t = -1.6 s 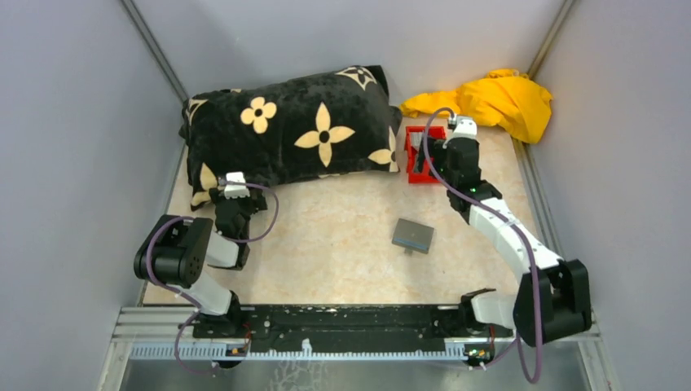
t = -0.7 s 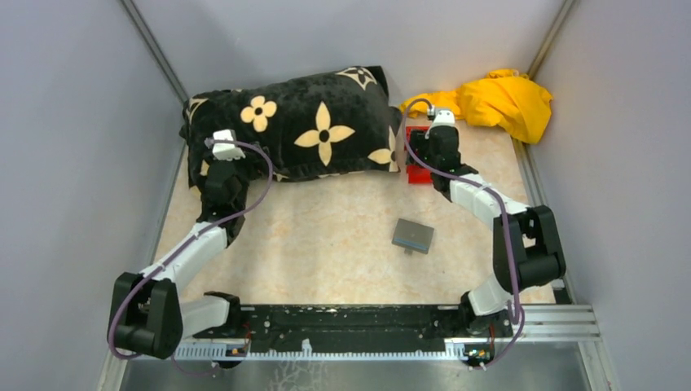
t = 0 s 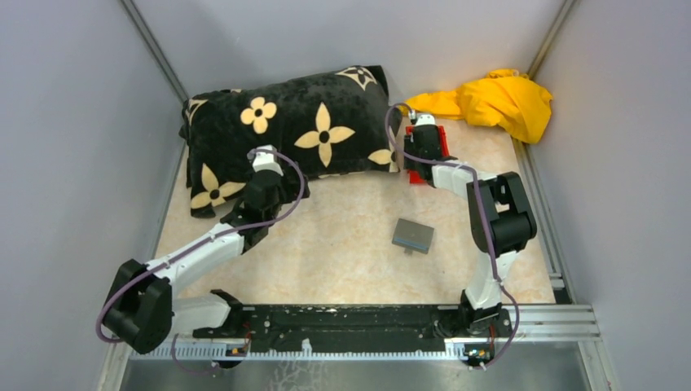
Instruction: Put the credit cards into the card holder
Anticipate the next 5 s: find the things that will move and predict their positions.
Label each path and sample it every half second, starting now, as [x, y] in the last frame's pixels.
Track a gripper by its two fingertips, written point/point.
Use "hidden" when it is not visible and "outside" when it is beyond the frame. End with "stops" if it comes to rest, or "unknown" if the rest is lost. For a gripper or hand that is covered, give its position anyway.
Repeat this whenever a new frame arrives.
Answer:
red plastic bin: [428, 154] [426, 161] [424, 167] stops
robot's left gripper: [276, 182]/[305, 177] [291, 189]/[319, 185] [310, 196]/[338, 196] [332, 206]/[359, 210] [355, 215]/[379, 223] [363, 215]/[387, 223] [364, 218]/[388, 227] stops
robot's right gripper: [407, 160]/[415, 159] [405, 168]/[409, 167] [404, 170]/[413, 168] [411, 149]/[424, 147] [417, 144]/[428, 144] [415, 146]/[426, 147] [413, 146]/[422, 147] [413, 147]/[418, 147] [408, 148]/[413, 149] stops

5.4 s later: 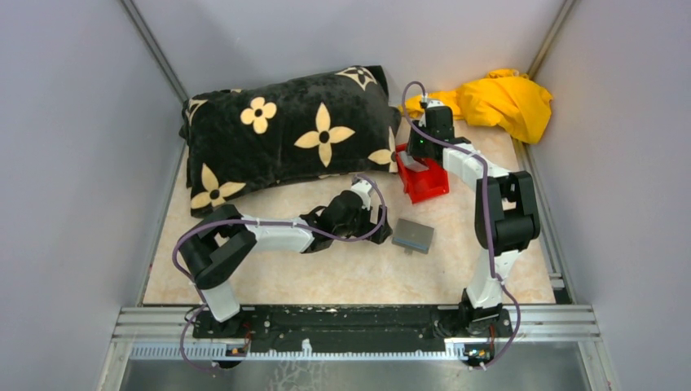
black credit card: hidden hidden hidden hidden hidden hidden hidden [399, 195] hidden [369, 217] [364, 221]
robot's left gripper: [368, 221]/[391, 230] [368, 222]/[392, 231] [369, 222]/[392, 231] [369, 222]/[392, 232] [369, 222]/[393, 231] [369, 209]/[394, 218] [359, 182]/[385, 187] [335, 188]/[352, 173] [353, 215]/[364, 191] [363, 221]/[372, 194] [367, 222]/[371, 206]
robot's right gripper: [406, 149]/[411, 150] [406, 150]/[410, 150] [406, 148]/[410, 148] [410, 148]/[412, 148] [419, 151]/[420, 151] [423, 142]/[424, 142] [429, 127]/[429, 127] [406, 175]/[407, 175] [387, 203]/[387, 202] [364, 215]/[364, 215] [356, 222]/[357, 221]

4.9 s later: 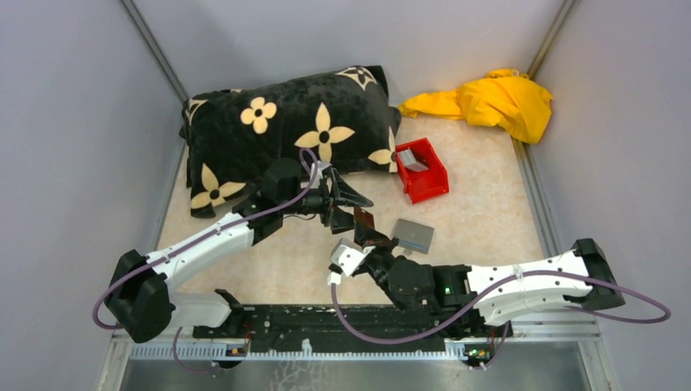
black credit card: [364, 221] [366, 220] [361, 201] [360, 193] [361, 200] [362, 203] [366, 202] [386, 209] [407, 217] hidden hidden
robot's left gripper: [367, 223]/[372, 204] [368, 221]/[368, 221] [363, 203]/[363, 203] [362, 196]/[362, 196] [363, 203]/[363, 203] [363, 206]/[363, 206] [365, 204]/[365, 204] [364, 206]/[363, 204] [365, 202]/[369, 199] [373, 226]/[380, 225] [381, 229]/[387, 228]
robot's right gripper: [357, 221]/[358, 220] [355, 227]/[355, 226] [363, 238]/[367, 232] [389, 210]/[403, 206] [387, 186]/[399, 186] [370, 193]/[378, 193] [367, 199]/[373, 199] [368, 199]/[369, 199] [404, 209]/[404, 209] [440, 230]/[441, 230] [453, 233]/[454, 233]

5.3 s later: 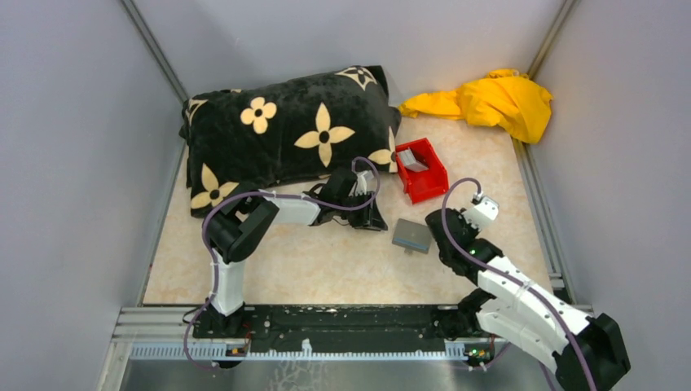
black credit card: hidden hidden [418, 221] [408, 213] [406, 210] [403, 217] [399, 243] [402, 251] stops
grey card holder: [412, 235] [407, 236] [396, 238] [389, 241] stops
robot's left gripper: [381, 229]/[387, 228] [381, 232]/[386, 232] [370, 247]/[376, 247] [372, 257]/[378, 257] [368, 253]/[374, 254] [368, 232]/[375, 233] [366, 230]/[372, 230] [367, 234]/[373, 235] [367, 239]/[372, 240] stops
robot's right gripper: [453, 225]/[453, 225] [440, 218]/[440, 219] [422, 213]/[422, 213] [404, 209]/[404, 209] [413, 193]/[413, 193] [406, 216]/[406, 217] [403, 244]/[404, 244] [408, 252]/[408, 252] stops

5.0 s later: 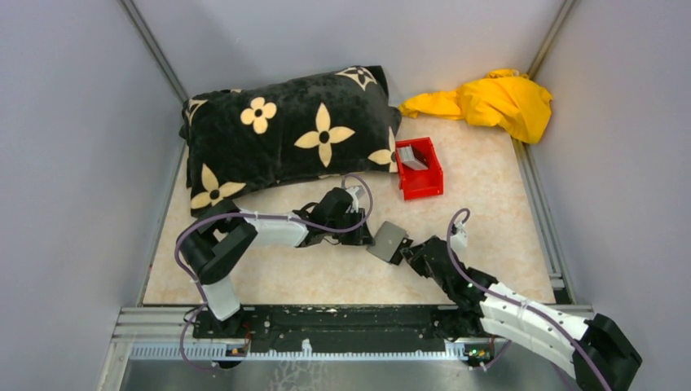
black credit card: [401, 251] [397, 247] [389, 242] [376, 235] [362, 228] [355, 226] [352, 226] [341, 234] [337, 238] [335, 237] [341, 231]
grey card holder: [387, 242] [383, 241] [374, 239] [368, 236] [363, 232] [360, 231] [356, 231] [341, 239] [333, 245] [336, 243] [347, 232]
robot's left gripper: [370, 243]/[375, 243] [369, 244]/[374, 245] [344, 243]/[352, 243] [340, 240]/[344, 240] [347, 240]/[348, 240] [350, 239]/[351, 239] [345, 240]/[347, 240] [318, 252]/[323, 251] [304, 258]/[309, 257] [312, 251]/[318, 249] [324, 240]/[329, 239]
robot's right gripper: [404, 250]/[404, 250] [399, 246]/[399, 246] [392, 237]/[392, 237] [376, 226]/[377, 226] [363, 226]/[363, 226] [356, 224]/[357, 224] [349, 222]/[350, 222] [334, 234]/[335, 234] [333, 236]/[334, 236] [328, 234]/[329, 233] [332, 228]/[333, 228]

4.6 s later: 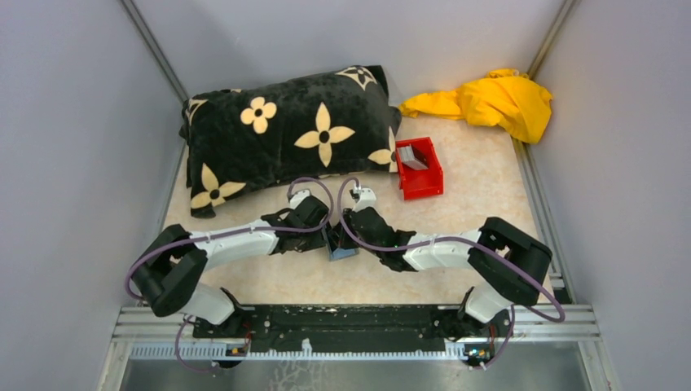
grey card holder: [339, 241] [350, 228] [369, 220] [376, 216] [378, 213] [369, 211] [354, 216] [339, 222] [324, 228] stops
robot's left gripper: [316, 247]/[321, 246] [330, 235]/[335, 234] [351, 227]/[354, 227] [361, 226]/[363, 226] [363, 225]/[366, 225] [349, 226]/[355, 224] [333, 233]/[341, 231] [322, 253]/[331, 251] [299, 264]/[310, 261] [294, 249]/[308, 243] [296, 246]/[310, 239]
robot's right gripper: [329, 232]/[329, 232] [337, 225]/[337, 225] [350, 219]/[350, 219] [355, 218]/[355, 218] [356, 217]/[357, 216] [353, 213]/[353, 213] [341, 216]/[342, 216] [327, 222]/[327, 222] [323, 226]/[324, 226] stops

